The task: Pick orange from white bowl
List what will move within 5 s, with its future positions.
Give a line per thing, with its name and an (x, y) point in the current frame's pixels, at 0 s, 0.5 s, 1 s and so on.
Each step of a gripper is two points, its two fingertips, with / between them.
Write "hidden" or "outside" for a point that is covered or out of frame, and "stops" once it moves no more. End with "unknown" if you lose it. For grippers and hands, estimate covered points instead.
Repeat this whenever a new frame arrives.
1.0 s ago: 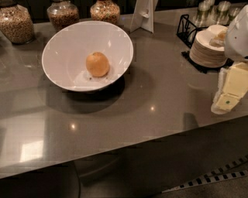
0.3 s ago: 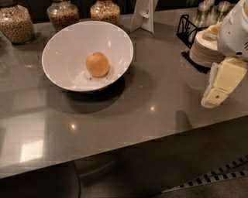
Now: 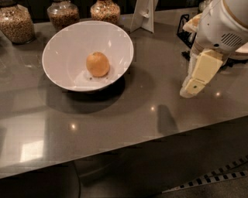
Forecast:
robot gripper: (184, 95)/(184, 28) (145, 81)/(147, 19) (111, 73)/(114, 18) (111, 73)/(114, 18) (107, 73)/(109, 23) (101, 73)/(102, 29) (96, 71)/(97, 38) (96, 75)/(96, 42) (96, 75)/(96, 46) (96, 76)/(96, 49) (97, 77)/(97, 52)

